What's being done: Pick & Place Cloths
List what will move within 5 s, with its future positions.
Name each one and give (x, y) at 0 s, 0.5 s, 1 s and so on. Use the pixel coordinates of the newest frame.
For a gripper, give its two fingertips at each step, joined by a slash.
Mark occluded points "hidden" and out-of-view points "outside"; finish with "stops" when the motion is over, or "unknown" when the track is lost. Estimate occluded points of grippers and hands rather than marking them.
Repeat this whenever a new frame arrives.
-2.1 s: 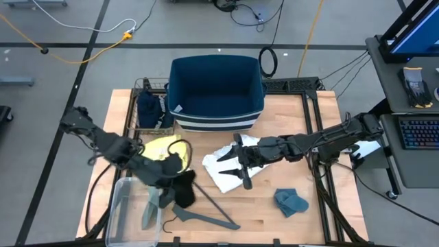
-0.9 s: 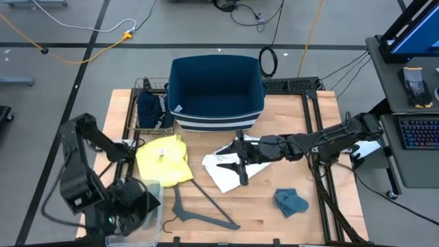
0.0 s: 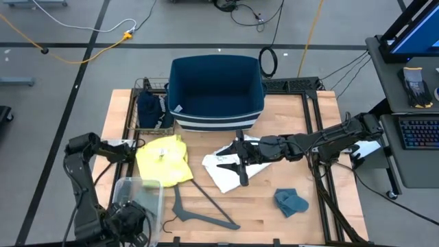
black socks: (132, 223) (139, 220) (142, 218) stops
blue socks: (291, 202) (291, 202) (291, 202) (291, 202) (291, 202) (291, 202) (291, 202) (289, 203) (281, 207) (273, 210) (244, 186)
robot's left gripper: (138, 225)/(138, 225) (144, 218)/(144, 218) (141, 212)/(144, 217) (137, 205)/(143, 215) (158, 175)/(160, 183) (165, 157)/(169, 164) (167, 146)/(175, 156) (167, 148)/(175, 159) (167, 149)/(175, 159) (170, 155)/(177, 165) (174, 159)/(180, 170)
robot's right gripper: (217, 165)/(217, 155) (217, 165)/(217, 155) (217, 165)/(217, 155) (220, 171)/(219, 161) (251, 184)/(252, 176) (281, 201)/(280, 189) (287, 201)/(285, 189) (283, 207)/(281, 195) (281, 202)/(282, 196) (273, 204)/(273, 204) (243, 182)/(243, 182)

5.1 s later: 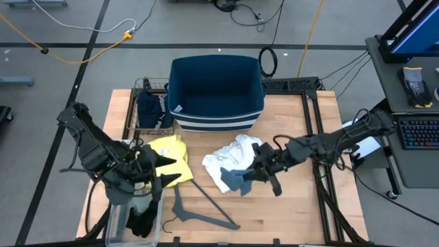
blue socks: (237, 180) (221, 186) (216, 190) (217, 189) (206, 190) (182, 197) (164, 204) (153, 209) (142, 213) (137, 217) (136, 220)
robot's left gripper: (178, 161)/(182, 174) (201, 169)/(203, 186) (225, 182)/(223, 199) (230, 189)/(230, 191) (219, 195)/(219, 195) (194, 196)/(194, 196) (168, 215)/(168, 215) (149, 207)/(149, 207) stops
robot's right gripper: (240, 178)/(240, 178) (226, 181)/(226, 181) (218, 185)/(218, 185) (218, 184)/(217, 184) (229, 199)/(225, 194) (237, 203)/(233, 199) (232, 196)/(232, 196) stops

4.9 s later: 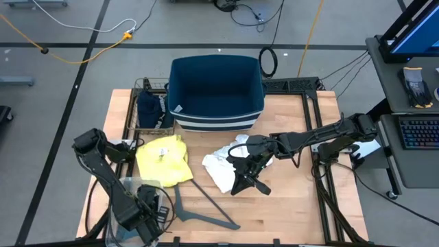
robot's left gripper: (146, 207)/(146, 207) (142, 206)/(147, 207) (128, 204)/(140, 209) (153, 177)/(160, 183) (159, 167)/(166, 175) stops
robot's right gripper: (232, 195)/(232, 195) (232, 195)/(232, 195) (232, 195)/(232, 195) (239, 184)/(239, 184) (237, 178)/(236, 177) (238, 178)/(232, 168) (245, 173)/(238, 160) (242, 168)/(236, 155) (241, 169)/(234, 157) (245, 171)/(240, 162) (250, 168)/(250, 168)

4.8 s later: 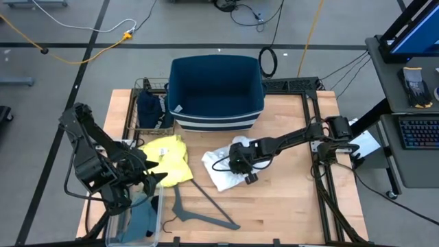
white folded shirt: (235, 163) (237, 164) (250, 174) (246, 182) (238, 202) (227, 145) (226, 87) (231, 54) (223, 65) (219, 65) (217, 81)
robot's right gripper: (249, 168)/(248, 165) (251, 170)/(251, 169) (251, 180)/(251, 180) (247, 188)/(246, 187) (243, 195)/(243, 195) (238, 150)/(238, 150) (237, 77)/(236, 77) (244, 41)/(244, 40) (228, 65)/(229, 65) (225, 64)/(225, 63) (221, 83)/(221, 83)

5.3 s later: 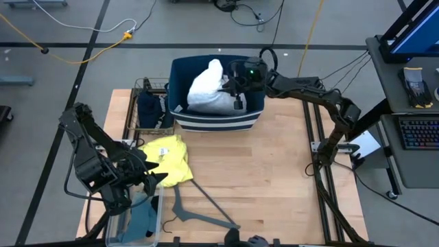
white folded shirt: (215, 91) (218, 93) (220, 96) (221, 97) (219, 100) stops
robot's right gripper: (218, 89)/(218, 88) (222, 96)/(222, 96) (222, 95)/(222, 94) (224, 96)/(224, 95) (220, 100)/(220, 99) (218, 101)/(219, 98) (214, 104)/(217, 95) (213, 103)/(217, 94) stops

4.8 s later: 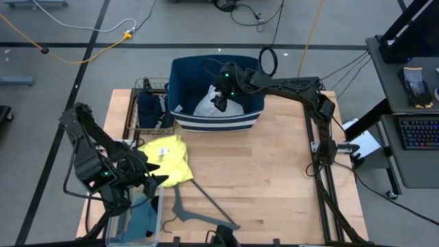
robot's left gripper: (160, 167)/(169, 176) (160, 166)/(169, 176) (162, 162)/(171, 172) (163, 162)/(172, 173) (163, 162)/(172, 173) (160, 169)/(170, 180) (159, 160)/(167, 172) (162, 159)/(170, 170) (161, 158)/(169, 169) (163, 154)/(170, 164) (164, 160)/(171, 170)
robot's right gripper: (211, 101)/(215, 92) (209, 97)/(213, 88) (208, 93)/(212, 82) (207, 93)/(211, 82) (207, 93)/(211, 82) (209, 93)/(212, 82) (217, 92)/(219, 78) (238, 104)/(238, 88) (249, 109)/(249, 94) stops

